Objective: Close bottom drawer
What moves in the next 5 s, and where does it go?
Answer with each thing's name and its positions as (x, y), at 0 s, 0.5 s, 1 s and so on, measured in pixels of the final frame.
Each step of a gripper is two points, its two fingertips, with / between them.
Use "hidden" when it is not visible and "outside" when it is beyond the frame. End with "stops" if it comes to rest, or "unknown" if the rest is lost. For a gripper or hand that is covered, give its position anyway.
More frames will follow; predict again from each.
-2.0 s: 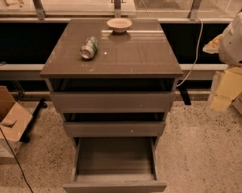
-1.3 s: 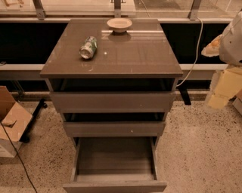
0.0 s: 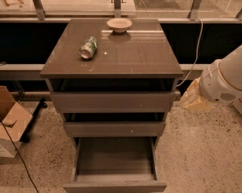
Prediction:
robot gripper with yellow fingers: (181, 100)/(183, 105) (178, 106)/(180, 110) (173, 116)/(174, 120) (168, 127)/(170, 132) (166, 132)/(167, 137) (163, 136)/(164, 140) (156, 142)/(158, 146) (154, 146)/(155, 149) (151, 149)/(153, 152) (148, 154)/(150, 158) (147, 162)/(149, 166)

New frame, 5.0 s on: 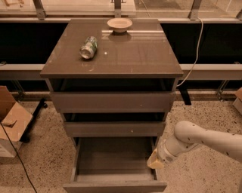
grey bottom drawer: (115, 164) (115, 164) (115, 164) (115, 164) (115, 164) (115, 164) (115, 164) (115, 163) (115, 162) (115, 158) (115, 156)
robot gripper with yellow fingers: (147, 162)/(149, 166) (147, 168)/(149, 171) (149, 172)/(150, 175) (152, 178)/(155, 181) (154, 181)/(157, 185) (153, 185)/(156, 189) (153, 188)/(155, 191) (151, 190)/(154, 191) (149, 189)/(151, 191) (144, 183)/(146, 187) (141, 180)/(143, 184)

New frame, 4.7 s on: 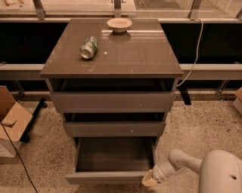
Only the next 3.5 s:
grey bottom drawer: (115, 157) (115, 155) (115, 153) (115, 149) (115, 146) (115, 143) (115, 141) (115, 141)
robot gripper with yellow fingers: (143, 181)/(145, 185) (140, 180)/(143, 184) (138, 179)/(141, 182) (137, 176)/(140, 179) (135, 171)/(137, 174) (134, 166)/(135, 169) (133, 162)/(134, 165) (132, 160)/(134, 163)

